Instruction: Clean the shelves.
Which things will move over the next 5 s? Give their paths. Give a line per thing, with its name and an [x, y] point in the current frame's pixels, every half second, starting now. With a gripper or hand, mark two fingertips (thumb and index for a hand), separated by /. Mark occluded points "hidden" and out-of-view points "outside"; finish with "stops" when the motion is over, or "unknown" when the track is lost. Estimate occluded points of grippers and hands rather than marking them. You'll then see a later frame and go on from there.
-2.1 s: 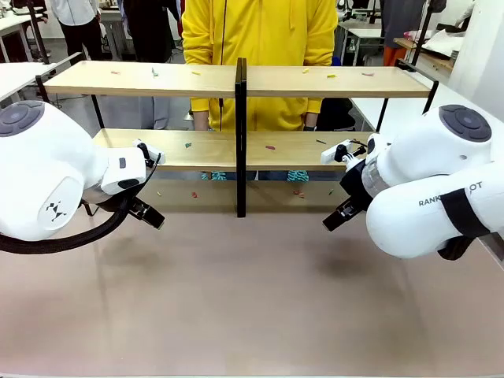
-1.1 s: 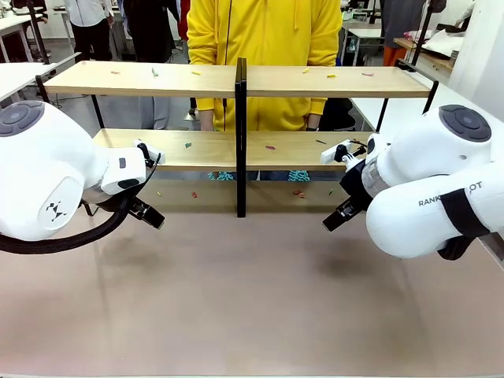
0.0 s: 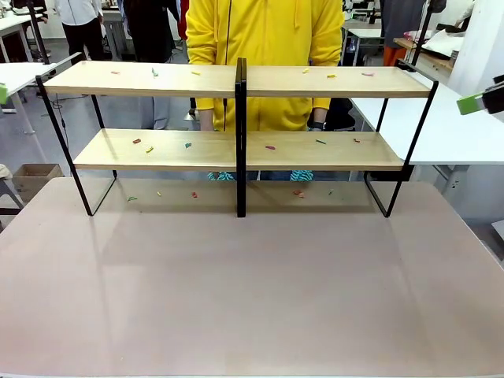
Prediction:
turquoise microfiber duster: [302, 172] [276, 135] [235, 43] [272, 4] [288, 0] [299, 1] [310, 2] [314, 10] [316, 20] [323, 22] [329, 23]
hand on the right: [306, 158]/[308, 169] [290, 113]/[292, 129] [277, 41]/[265, 60] [272, 0]/[264, 7] [298, 0]/[291, 0] [300, 6]/[290, 10] [303, 13]/[289, 19] [309, 20]/[292, 24] [316, 28]/[297, 28] [323, 28]/[291, 20] [326, 28]/[296, 19]
robot's left gripper: [2, 95]/outside outside outside outside outside outside outside [46, 72]/[3, 54] [78, 75]/[34, 57] stops
robot's right gripper: [495, 86]/[459, 105] [473, 88]/[437, 103] [459, 98]/[425, 112] [452, 107]/[420, 120] [449, 110]/[418, 122] [449, 110]/[419, 122] [457, 94]/[425, 105] [460, 86]/[426, 86] [467, 84]/[431, 84] [467, 84]/[431, 84] [464, 88]/[428, 87]

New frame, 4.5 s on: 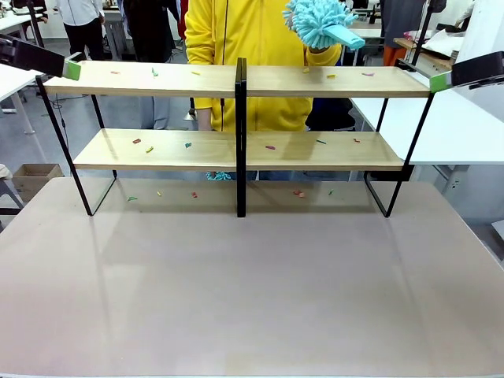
turquoise microfiber duster: [323, 22] [329, 23] [329, 26] [328, 24] [327, 20] [323, 21] [324, 21] [323, 20] [324, 21] [408, 18] [473, 30]
turquoise microfiber duster: [218, 173] [218, 173] [218, 173] [217, 173] [217, 173] [218, 173] [219, 173] [221, 173] [226, 173] [229, 173] hidden
hand on the right: [323, 28]/[291, 20] [326, 28]/[296, 19] [325, 29]/[295, 22] [324, 27]/[295, 20] [323, 24]/[293, 16] [322, 24]/[293, 17] [323, 25]/[296, 18] [325, 25]/[301, 20] [316, 52]/[303, 54] [318, 138]/[317, 148] [308, 169]/[312, 178]
robot's right gripper: [467, 84]/[431, 84] [464, 88]/[428, 87] [465, 86]/[429, 86] [412, 37]/outside [389, 50]/[373, 9] [344, 51]/[330, 10] [335, 38]/[331, 28] [331, 37]/[330, 34] [334, 44]/[332, 38] [417, 39]/[417, 33] outside

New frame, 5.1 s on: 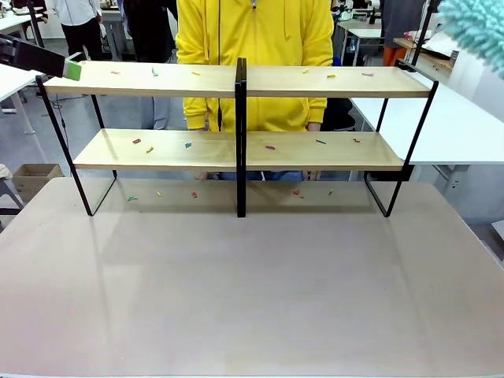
turquoise microfiber duster: [484, 33] [482, 35] [482, 35] [476, 33] [445, 18] [413, 4] [321, 44] [318, 50] [350, 60] [417, 59] [435, 46]
turquoise microfiber duster: hidden hidden hidden [270, 144] [245, 119] [220, 93] [198, 112] [158, 109] [126, 112] [96, 122] hidden
hand on the left: [206, 172]/[201, 179] [202, 171]/[198, 179] [230, 150]/[224, 156] [253, 122]/[246, 127] [231, 89]/[223, 94] [209, 57]/[201, 61] [208, 69]/[199, 74] [178, 66]/[167, 69] [158, 66]/[145, 67] [163, 74]/[151, 79] [173, 98]/[162, 103]
hand on the right: [306, 172]/[310, 180] [306, 173]/[310, 180] [293, 151]/[292, 160] [282, 131]/[277, 142] [292, 141]/[289, 153] [302, 152]/[302, 164] [300, 152]/[300, 164] [300, 152]/[300, 164] [300, 154]/[300, 165] [299, 156]/[300, 167] [300, 160]/[302, 170]
robot's right gripper: outside outside outside outside outside [441, 12]/[439, 5] [351, 66]/[346, 62] [342, 72]/[337, 69] [373, 77]/[367, 74] [434, 77]/[428, 75] [422, 62]/[418, 60]

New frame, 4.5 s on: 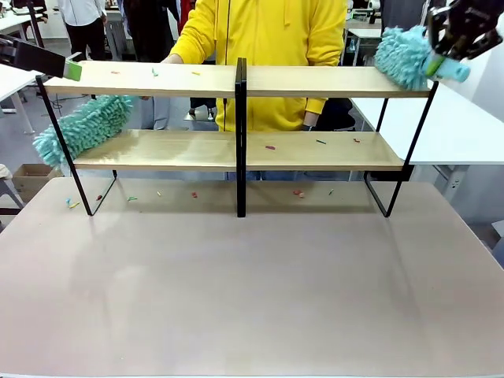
turquoise microfiber duster: [417, 59] [435, 46] [452, 33] [469, 20] [486, 7] [490, 4] [489, 4] [474, 8] [447, 59] [433, 193] [407, 218]
turquoise microfiber duster: [96, 122] hidden hidden hidden hidden [222, 116] [232, 34] [215, 33] [180, 41] [131, 39] [95, 48]
hand on the left: [163, 74]/[151, 79] [173, 98]/[162, 103] [183, 122]/[174, 127] [192, 146]/[185, 151] [202, 170]/[196, 175] [205, 116]/[197, 122] [206, 34]/[206, 47] [205, 11]/[195, 22] [186, 13]/[172, 15] [143, 9]/[130, 8] [103, 13]/[89, 11]
hand on the right: [299, 156]/[300, 167] [300, 160]/[302, 170] [301, 164]/[303, 173] [302, 168]/[305, 177] [302, 172]/[306, 180] [302, 166]/[304, 175] [305, 157]/[306, 168] [306, 155]/[307, 166] [306, 154]/[306, 165] [304, 154]/[305, 165] [301, 156]/[301, 167]
robot's right gripper: [434, 77]/[428, 75] [422, 62]/[418, 60] [425, 67]/[421, 64] outside outside outside outside outside outside outside outside

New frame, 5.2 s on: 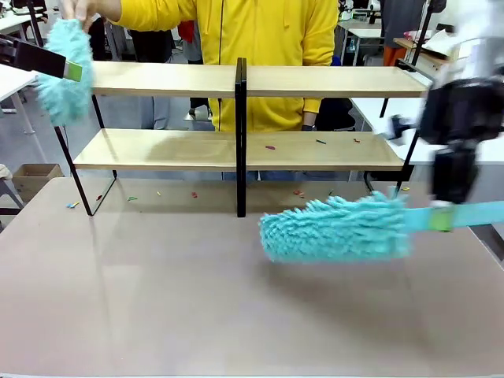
turquoise microfiber duster: [378, 224] [320, 219] [275, 212] [233, 209] [222, 208] [218, 207] [207, 207] [193, 206] [165, 204] [147, 209] [138, 231]
turquoise microfiber duster: [67, 65] [102, 29] [173, 62] hidden hidden hidden hidden hidden [282, 106] hidden [358, 125]
green paper scrap: hidden [102, 243] [105, 243] [106, 243] [106, 243] [106, 243] [106, 243] [106, 243] [106, 243] [106, 243] [100, 256]
yellow paper scrap: hidden [128, 243] [128, 243] [128, 243] [128, 243] [128, 243] [128, 243] [128, 243] [128, 243] [128, 243] [123, 255]
hand on the left: [82, 19]/[68, 17] [117, 11]/[106, 8] [146, 52]/[134, 50] [190, 140]/[183, 145] [199, 158]/[193, 165] [198, 156]/[192, 164] [230, 106]/[224, 114] [260, 67]/[253, 74] [288, 70]/[281, 77] [325, 76]/[318, 84] [338, 84]/[332, 92]
robot's right gripper: [455, 231]/[452, 231] [342, 230]/[337, 230] [313, 228]/[308, 228] [246, 226]/[240, 226] [246, 234]/[241, 234] [237, 230]/[232, 230] [230, 228]/[225, 228] [205, 229]/[199, 229] [179, 226]/[173, 226] [163, 229]/[158, 230] [171, 244]/[166, 246]

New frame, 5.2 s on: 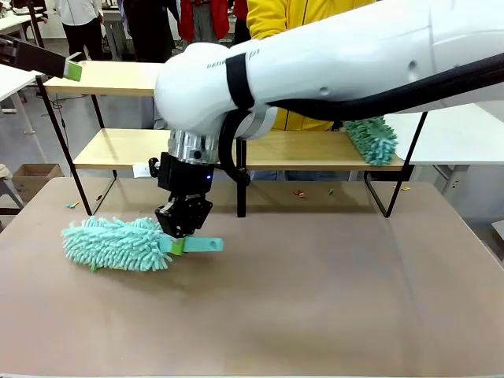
turquoise microfiber duster: [138, 245] [150, 240] [175, 233] [238, 243] [323, 244] [448, 104] [466, 92] [471, 87] [471, 87] [471, 87] [467, 94]
turquoise microfiber duster: [361, 126] [356, 115] [331, 104] hidden hidden hidden [262, 138] [274, 157] [323, 165] [355, 169] [350, 155]
green paper scrap: [94, 269] [91, 282] stops
hand on the left: [339, 87]/[332, 94] [339, 90]/[332, 98] outside [228, 152]/[223, 160] [219, 167]/[214, 175] [226, 165]/[220, 170] [248, 121]/[241, 127] [277, 119]/[271, 124] [318, 126]/[312, 134] [343, 128]/[338, 134] [331, 120]/[327, 127]
hand on the right: outside outside outside outside [313, 172]/[317, 180] [315, 170]/[320, 178] [321, 157]/[323, 167] [327, 149]/[328, 160] [328, 148]/[329, 159] outside [332, 147]/[333, 158]
robot's right gripper: [182, 252]/[177, 253] [196, 239]/[193, 240] [234, 242]/[231, 243] [275, 261]/[272, 262] [397, 279]/[397, 280] outside outside outside stops

